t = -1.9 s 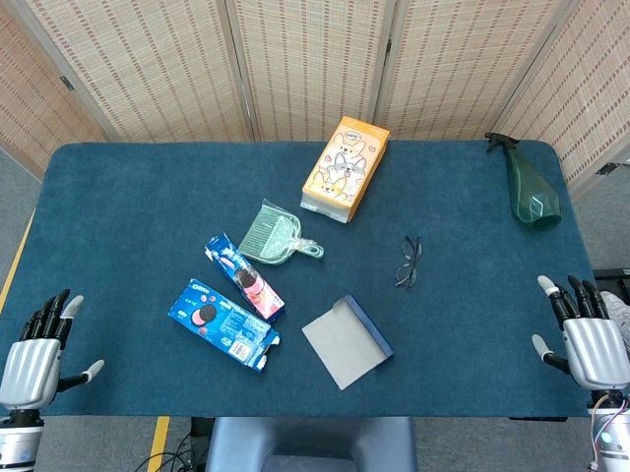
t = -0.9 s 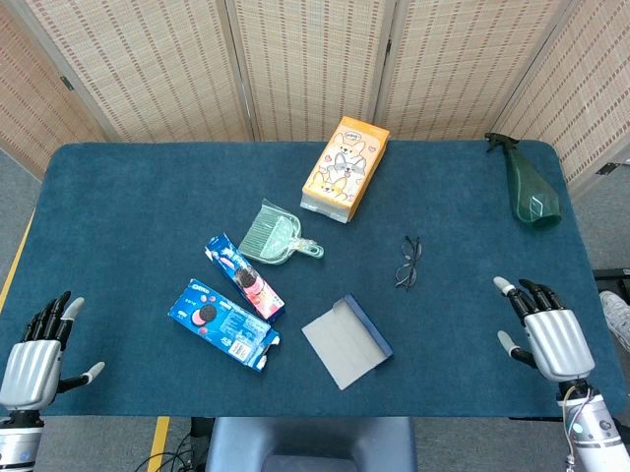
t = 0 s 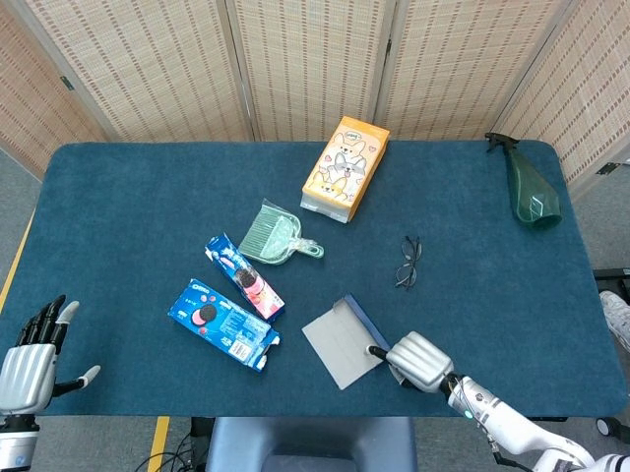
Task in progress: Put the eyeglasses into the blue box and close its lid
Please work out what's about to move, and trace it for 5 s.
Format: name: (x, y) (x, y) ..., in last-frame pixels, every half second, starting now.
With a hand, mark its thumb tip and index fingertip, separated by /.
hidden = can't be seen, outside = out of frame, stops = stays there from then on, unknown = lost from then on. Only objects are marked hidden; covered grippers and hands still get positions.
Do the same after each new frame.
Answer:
blue glasses box with grey lining: (348, 340) (348, 340) (359, 341) (378, 330) (379, 330) (379, 330) (379, 330) (379, 330) (378, 328) (371, 315) (368, 310)
left robot hand: (98, 368)/(77, 303) (98, 369)/(77, 304) (100, 369)/(80, 304) (100, 369)/(79, 304) (96, 370)/(75, 306) (94, 372)/(72, 307) (94, 372)/(73, 307) (94, 372)/(72, 308) (92, 373)/(69, 309) stops
right robot hand: (391, 367)/(369, 349) (393, 369)/(375, 354) (408, 350)/(391, 336) (414, 317)/(398, 301) (409, 312)/(387, 282) (408, 311)/(384, 277) (406, 309)/(387, 270) (410, 313)/(389, 272) (396, 308)/(373, 267) (385, 295)/(358, 255) (401, 281)/(379, 242)

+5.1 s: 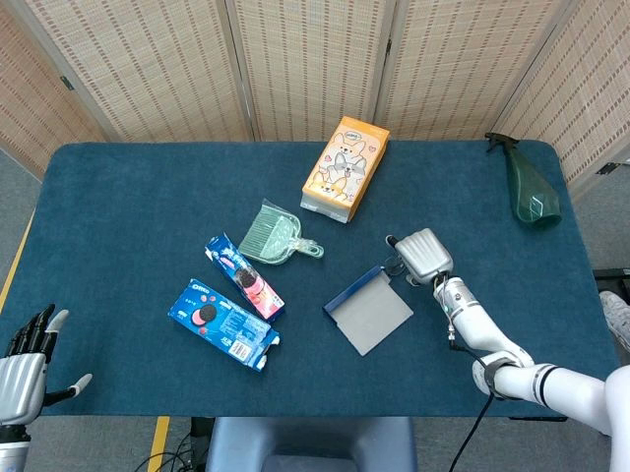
black-framed eyeglasses: (406, 257) (406, 257) (407, 260) (409, 265) (409, 265) (412, 265) (419, 266) (416, 274) (380, 298) (369, 310) (369, 312)
right robot hand: (408, 278)/(388, 240) (415, 269)/(401, 239) (412, 273)/(399, 247) (418, 277)/(407, 256) (417, 273)/(407, 255) (417, 272)/(408, 256) (423, 272)/(414, 256) (422, 280)/(413, 261) (394, 306)/(375, 282) (381, 316)/(363, 294) (380, 317)/(353, 281)

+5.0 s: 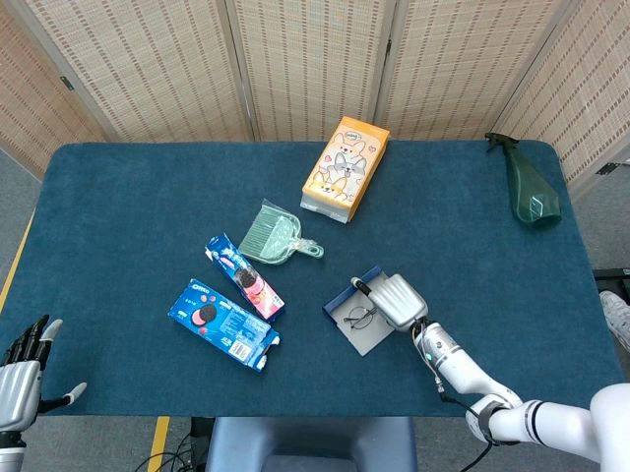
blue glasses box with grey lining: (368, 310) (368, 310) (366, 308) (363, 305) (361, 304) (359, 303) (357, 301) (357, 301) (357, 301) (357, 300) (348, 294)
black-framed eyeglasses: (369, 312) (369, 312) (363, 301) (352, 296) (348, 297) (345, 295) (345, 292) (345, 292) (345, 292) (344, 291) (336, 287)
right robot hand: (380, 317)/(353, 281) (376, 314)/(344, 273) (367, 306)/(331, 263) (355, 302)/(317, 260) (359, 299)/(321, 257) (345, 298)/(309, 255) (353, 298)/(315, 257) (380, 319)/(346, 274) (389, 322)/(356, 277) (387, 321)/(353, 279) (380, 317)/(355, 283)

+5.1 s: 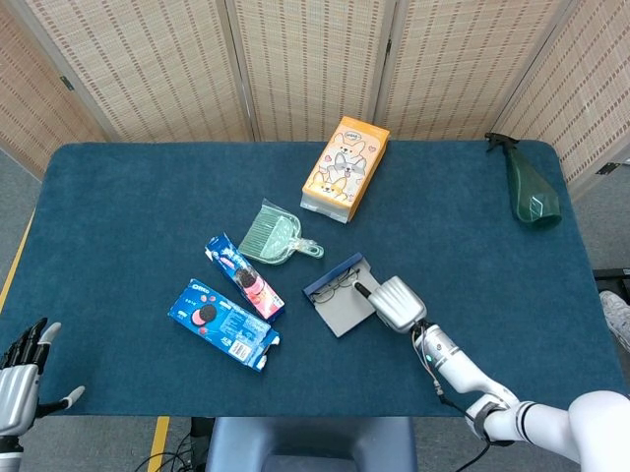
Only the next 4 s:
blue glasses box with grey lining: (346, 293) (340, 287) (341, 288) (358, 312) stops
black-framed eyeglasses: (335, 286) (331, 284) (332, 284) (353, 313) hidden hidden hidden hidden hidden
right robot hand: (378, 316)/(355, 284) (362, 305)/(345, 282) (361, 308)/(348, 288) (383, 326)/(369, 307) (376, 320)/(360, 299) (370, 315)/(352, 294) (367, 312)/(336, 277) (378, 323)/(343, 282) (377, 324)/(351, 294)

